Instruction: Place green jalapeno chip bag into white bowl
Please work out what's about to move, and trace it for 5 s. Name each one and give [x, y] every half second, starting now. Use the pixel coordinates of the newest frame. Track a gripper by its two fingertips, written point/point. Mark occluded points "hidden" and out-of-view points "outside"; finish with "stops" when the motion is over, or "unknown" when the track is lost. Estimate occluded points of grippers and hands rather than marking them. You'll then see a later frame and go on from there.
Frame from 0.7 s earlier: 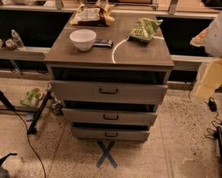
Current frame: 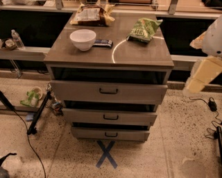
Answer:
green jalapeno chip bag: [144, 30] [144, 30] [144, 30] [144, 30] [144, 30] [144, 30] [144, 30] [144, 30] [140, 30] [134, 30] [130, 26]
robot gripper: [186, 94]/[191, 44] [180, 80]/[185, 48] [174, 67]/[179, 51] [167, 56]/[172, 51] [159, 50]/[163, 45] [150, 43]/[154, 39] [139, 36]/[143, 32] [128, 31]/[132, 27] [125, 33]/[130, 27] [126, 35]/[129, 29] [126, 30]/[128, 26]

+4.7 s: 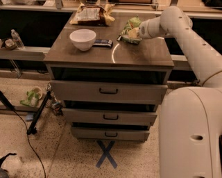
green jalapeno chip bag: [132, 30] [129, 25] [126, 19] [122, 15] [116, 15] [109, 15] [99, 14] [91, 14] [85, 14] [81, 19] [81, 27]
robot gripper: [127, 34]/[129, 30] [126, 28]/[127, 24] [124, 21]/[126, 18] [121, 17]/[123, 14] [115, 17]/[116, 14] [108, 17]/[109, 14] [97, 16]/[99, 13] [89, 15]/[90, 12] [83, 14]/[84, 12] [77, 15]/[79, 11] [76, 19]/[79, 12]

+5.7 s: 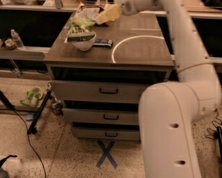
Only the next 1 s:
robot gripper: [96, 21]/[98, 16] [121, 21]/[123, 17] [144, 18]/[146, 15]

